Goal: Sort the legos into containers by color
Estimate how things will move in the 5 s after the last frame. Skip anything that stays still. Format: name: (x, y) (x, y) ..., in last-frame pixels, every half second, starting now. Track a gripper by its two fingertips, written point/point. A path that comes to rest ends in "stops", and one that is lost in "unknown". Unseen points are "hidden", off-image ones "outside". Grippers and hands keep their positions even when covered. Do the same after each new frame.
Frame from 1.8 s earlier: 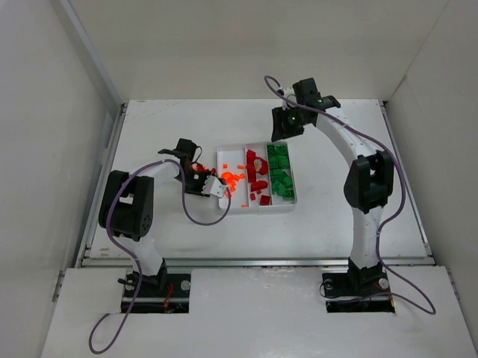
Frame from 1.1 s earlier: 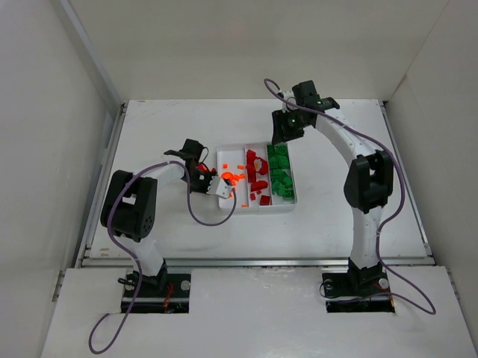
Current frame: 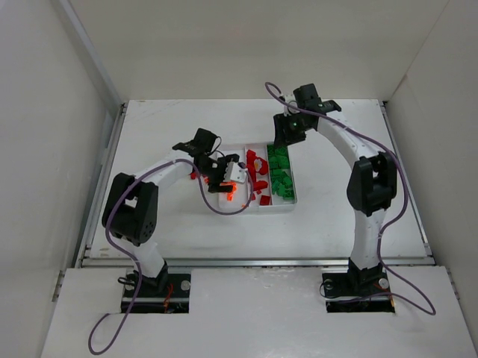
small red lego brick: (193, 175) (194, 175) (194, 175) (194, 175) hidden hidden hidden hidden (261, 195) stops
robot's left gripper: (235, 173)/(230, 191) (182, 148)/(193, 157) (172, 173)/(187, 182) (189, 178)/(196, 181) (191, 176)/(199, 179) (193, 174)/(196, 176) (204, 164)/(207, 167) (250, 171)/(252, 174) (258, 165)/(265, 187) (203, 111)/(223, 134) (172, 159)/(190, 168)
robot's right gripper: (274, 147)/(284, 145) (248, 139)/(259, 134) (245, 154)/(255, 150) (247, 152)/(258, 147) (253, 139)/(265, 135) (253, 142)/(265, 137) (254, 146)/(266, 141) (270, 144)/(283, 141) (278, 147)/(293, 144) (275, 139)/(290, 135) (268, 129)/(282, 126)

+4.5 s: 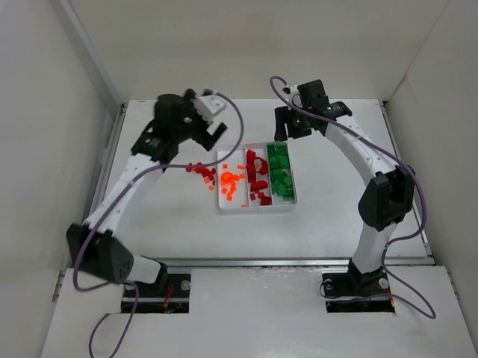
red lego brick: (190, 168) hidden hidden hidden hidden hidden hidden hidden (253, 176) stops
robot's left gripper: (202, 111)/(223, 134) (172, 159)/(190, 168) (174, 172)/(190, 179) (182, 164)/(189, 166) (184, 162)/(194, 165) (187, 160)/(190, 161) (238, 139)/(241, 141) (256, 167)/(259, 172) (251, 156)/(262, 171) (173, 157)/(188, 167) (182, 178)/(194, 187)
robot's right gripper: (275, 139)/(290, 135) (268, 129)/(282, 126) (267, 128)/(281, 125) (269, 122)/(284, 120) (269, 123)/(284, 120) (269, 123)/(284, 120) (275, 132)/(290, 130) (280, 132)/(295, 129) (280, 134)/(295, 131) (239, 129)/(253, 123) (244, 150)/(258, 144)

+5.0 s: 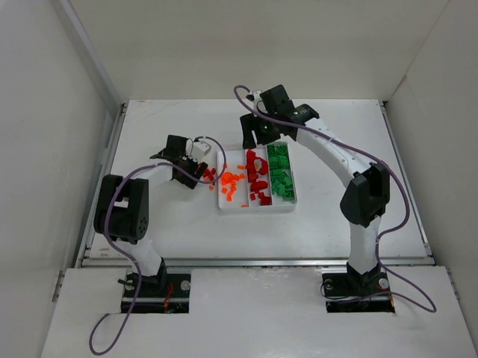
robot's left gripper: (184, 175)/(196, 183) (195, 167)/(201, 170) (195, 170)/(198, 172) (195, 160)/(198, 163) (240, 159)/(242, 163) (261, 177)/(265, 187) (253, 162)/(265, 183) (193, 159)/(203, 166) (184, 169)/(198, 176) (191, 164)/(194, 166) (222, 154)/(225, 157)
robot's right gripper: (244, 146)/(259, 141) (253, 133)/(268, 129) (252, 133)/(268, 129) (252, 132)/(268, 128) (276, 133)/(292, 130) (282, 142)/(298, 140) (283, 142)/(299, 140) (280, 139)/(295, 136) (275, 132)/(290, 129) stops

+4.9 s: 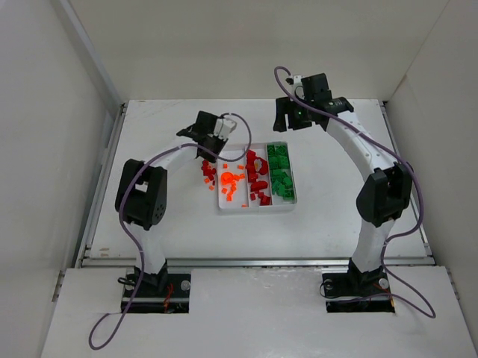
small red lego brick: (205, 163) (205, 163) (205, 163) (205, 163) (204, 163) hidden hidden hidden (256, 179) stops
robot's left gripper: (213, 156)/(216, 158) (225, 157)/(238, 169) (200, 142)/(211, 145) (196, 151)/(210, 156) (200, 161)/(208, 164) (200, 157)/(204, 159) (255, 158)/(258, 162) (258, 164)/(267, 180) (206, 147)/(214, 152) (196, 168)/(206, 172) (198, 163)/(206, 166)

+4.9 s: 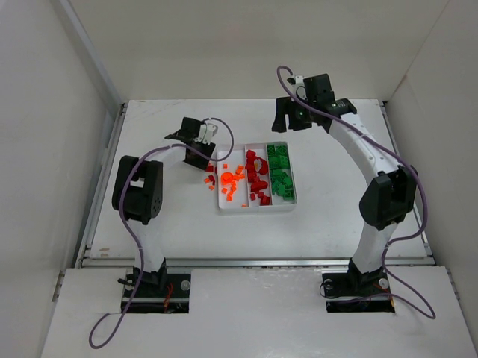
small orange lego piece: (209, 164) hidden hidden hidden hidden hidden hidden hidden (197, 152) (199, 153) hidden
robot's left gripper: (197, 163)/(206, 167) (201, 163)/(204, 165) (199, 160)/(202, 161) (245, 160)/(248, 163) (259, 170)/(264, 178) (248, 153)/(255, 162) (193, 144)/(206, 149) (196, 149)/(203, 151) (200, 150)/(201, 150) (209, 148)/(211, 149) (231, 159)/(242, 168)
robot's right gripper: (272, 129)/(288, 126) (271, 129)/(287, 126) (271, 127)/(286, 125) (271, 130)/(286, 128) (275, 135)/(290, 133) (274, 130)/(290, 128) (267, 112)/(284, 109) (267, 111)/(284, 108) (266, 112)/(282, 110) (266, 117)/(283, 115) (270, 123)/(287, 121)

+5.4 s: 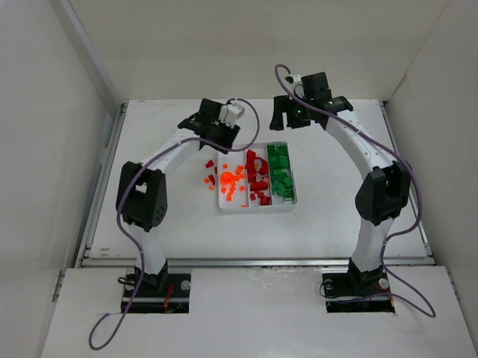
red sloped lego brick: (209, 164) hidden hidden hidden hidden hidden hidden (254, 172) stops
robot's left gripper: (221, 143)/(230, 148) (198, 160)/(210, 167) (206, 162)/(214, 168) (201, 160)/(204, 162) (247, 149)/(249, 151) (257, 166)/(262, 171) (256, 165)/(264, 176) (256, 162)/(264, 172) (241, 146)/(248, 153) (197, 167)/(203, 172) (196, 179)/(203, 186)
robot's right gripper: (270, 127)/(287, 124) (269, 127)/(286, 124) (269, 124)/(285, 121) (268, 123)/(285, 120) (269, 128)/(287, 125) (278, 137)/(295, 133) (280, 139)/(298, 135) (279, 137)/(299, 133) (276, 130)/(298, 126) (273, 124)/(295, 120) (272, 124)/(293, 121)

